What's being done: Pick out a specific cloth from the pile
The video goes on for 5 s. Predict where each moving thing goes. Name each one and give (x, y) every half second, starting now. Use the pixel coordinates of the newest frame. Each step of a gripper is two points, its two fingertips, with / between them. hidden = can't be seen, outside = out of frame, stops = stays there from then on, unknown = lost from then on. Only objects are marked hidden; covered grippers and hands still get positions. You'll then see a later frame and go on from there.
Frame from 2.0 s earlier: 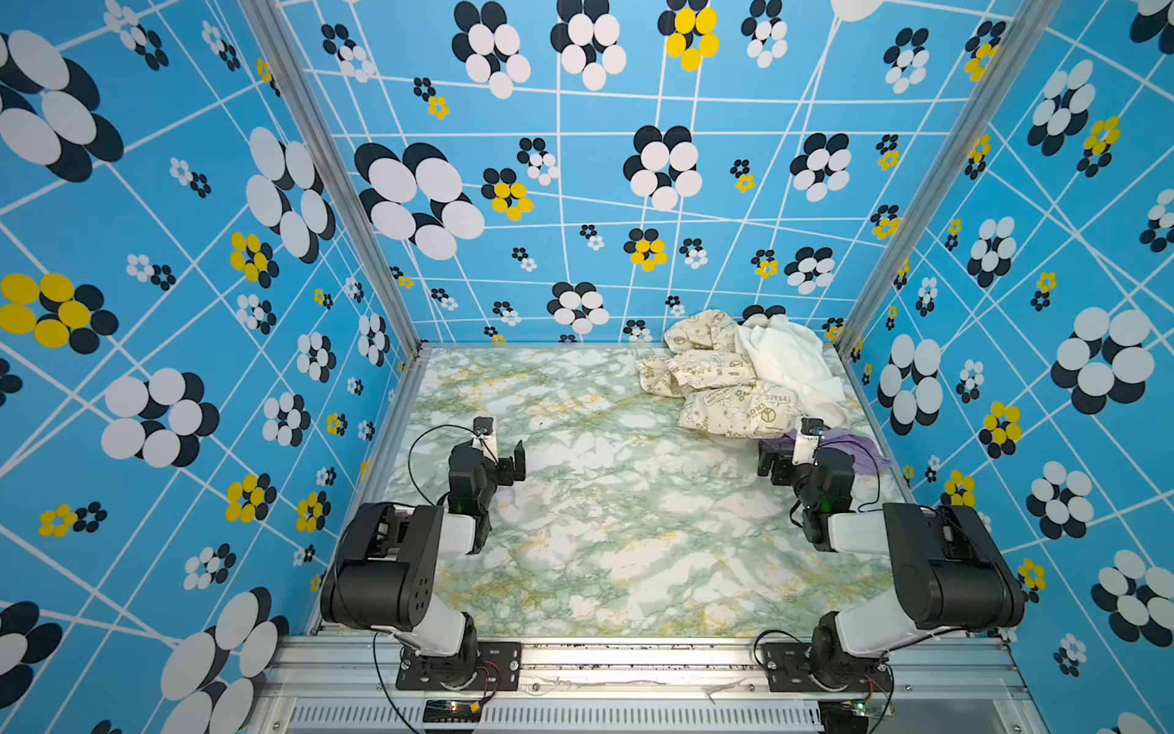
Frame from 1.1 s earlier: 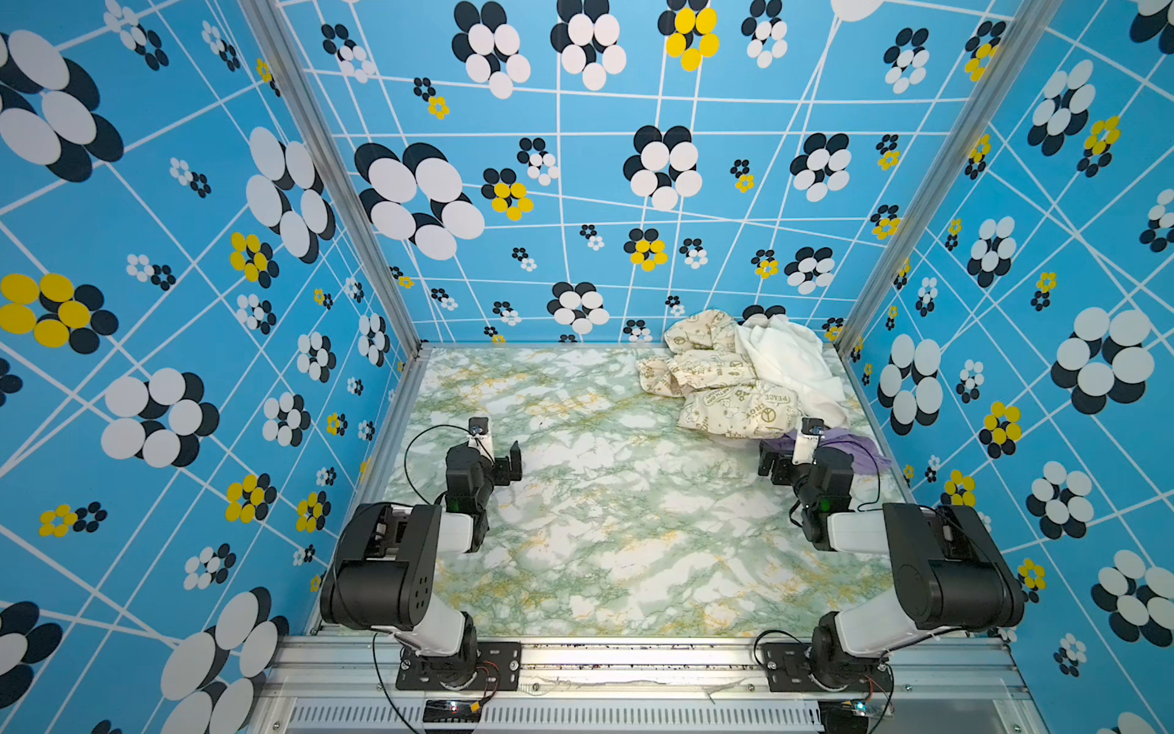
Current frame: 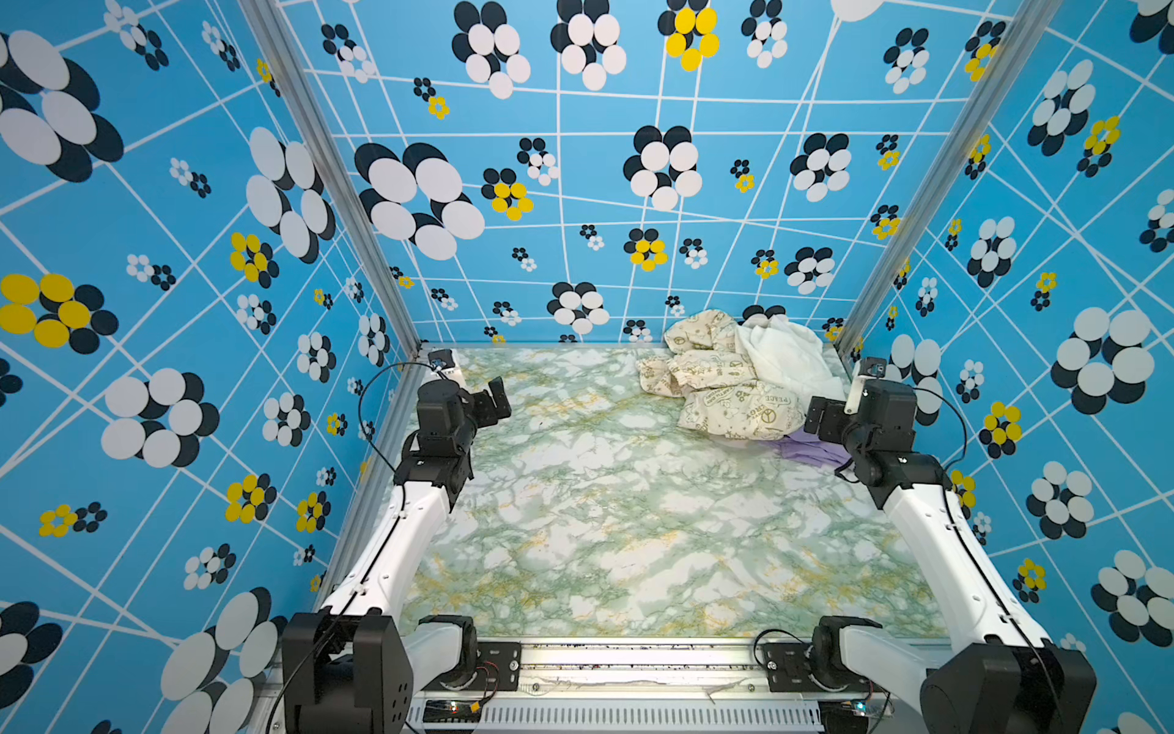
purple cloth: (824, 448) (824, 448) (824, 448) (823, 446) (822, 445) (822, 434) (823, 417) (824, 400) (818, 382) (818, 369) (816, 354)
robot's left gripper: (453, 390)/(501, 380) (467, 391)/(511, 378) (487, 399)/(529, 385) (509, 411)/(549, 397) (528, 428)/(565, 413) (524, 421)/(563, 405) (535, 405)/(574, 393) (535, 383)/(575, 372) (537, 377)/(577, 369) stops
robot's right gripper: (814, 403)/(868, 413) (824, 422)/(852, 459) (829, 441)/(836, 467) (816, 439)/(818, 455) (812, 440)/(813, 449) (821, 437)/(821, 438) (838, 406)/(838, 407) (850, 369)/(851, 370) (859, 330)/(859, 331) (865, 298)/(865, 299) (843, 238)/(844, 239)

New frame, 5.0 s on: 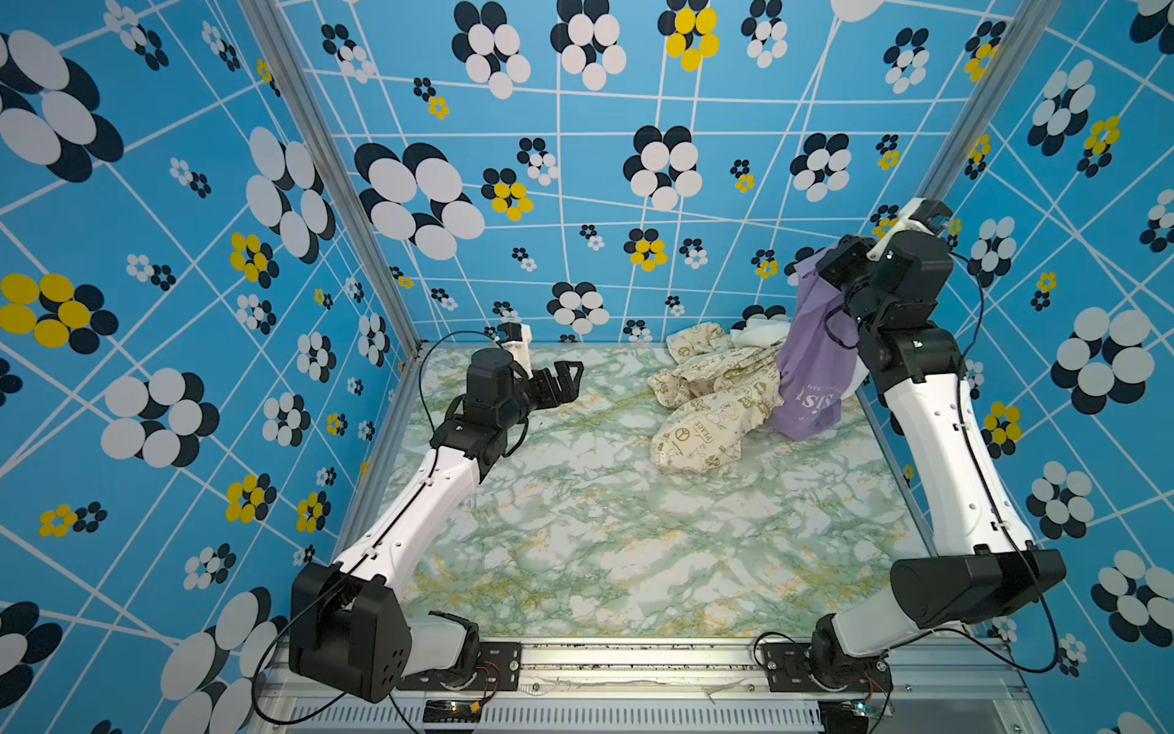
purple cloth: (816, 354) (765, 379) (723, 413) (723, 413) (723, 413) (723, 413) (745, 410) (781, 390) (768, 364) (654, 369) (620, 406)
robot's right gripper: (843, 238)/(844, 239) (712, 289)/(713, 289) (654, 346)/(694, 339) (750, 359)/(789, 378) (775, 414)/(789, 445) (774, 424)/(775, 427) (801, 385)/(801, 385) (830, 327)/(830, 328) (789, 266)/(790, 267) (643, 325)/(661, 327) (636, 344)/(669, 339)

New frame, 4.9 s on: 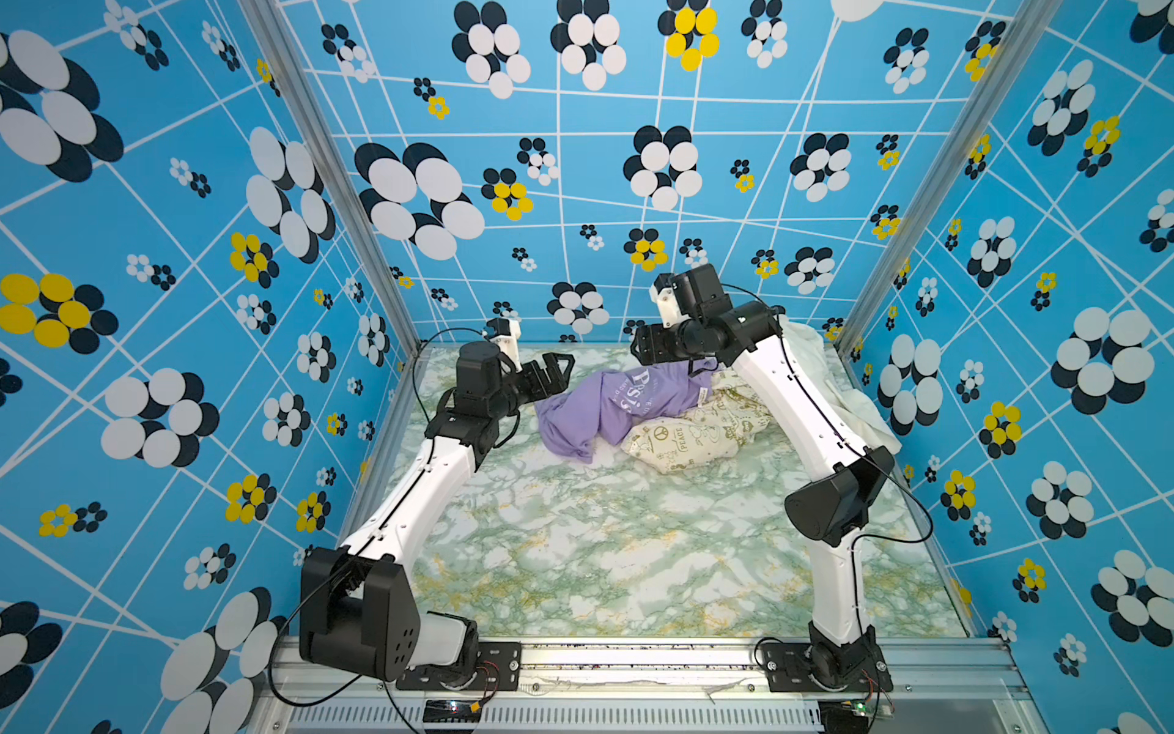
purple cloth: (620, 406) (620, 406) (620, 406) (623, 406) (606, 373) (529, 343) (509, 382) (511, 421) stops
robot's left gripper: (538, 370)/(573, 359) (570, 389)/(602, 379) (592, 385)/(619, 374) (607, 389)/(611, 388) (584, 341)/(585, 340) (529, 224)/(530, 224) (534, 394)/(535, 394) (524, 437)/(527, 435) (507, 422)/(531, 403) (464, 387)/(509, 370) (438, 453)/(484, 439)
robot's right gripper: (632, 350)/(665, 345) (644, 333)/(686, 329) (675, 330)/(716, 336) (693, 324)/(734, 332) (695, 318)/(733, 329) (695, 309)/(733, 320) (691, 317)/(726, 331) (688, 323)/(723, 336) (685, 325)/(722, 338) (726, 341)/(770, 349) (778, 433)/(826, 442)

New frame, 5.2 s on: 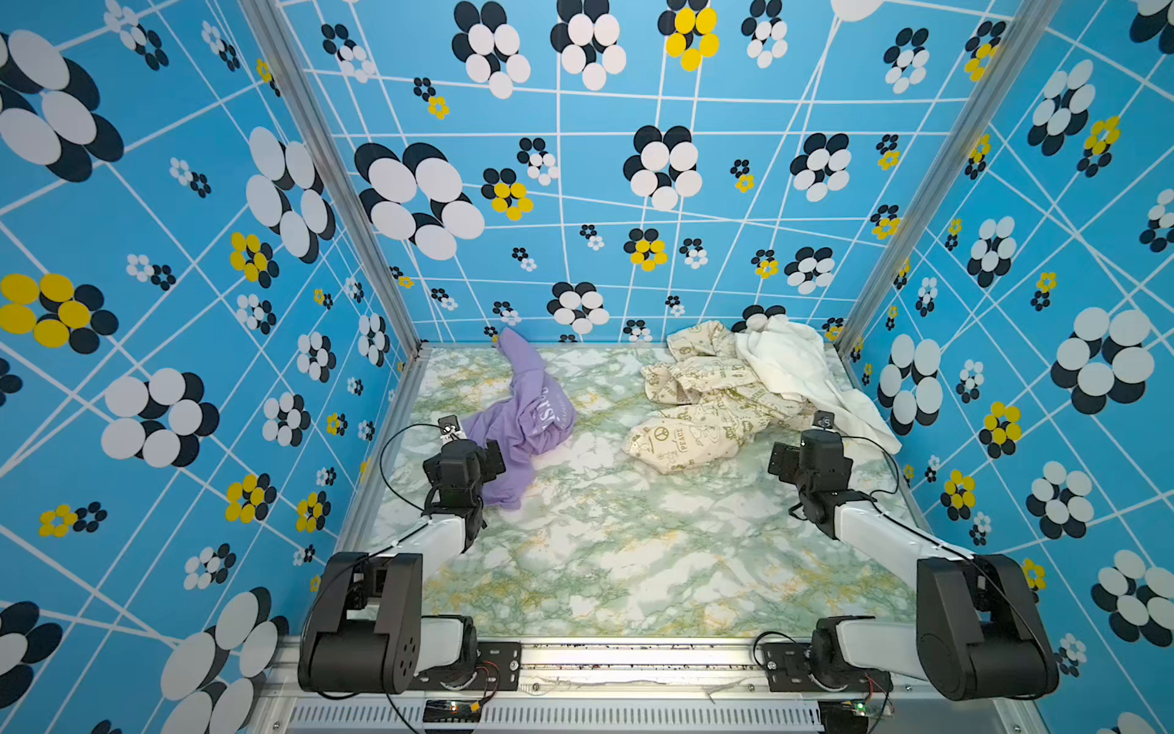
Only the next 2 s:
robot's left gripper: (443, 455)/(488, 442) (454, 445)/(499, 438) (465, 441)/(509, 438) stops
robot's right gripper: (782, 448)/(829, 459) (772, 439)/(818, 447) stops

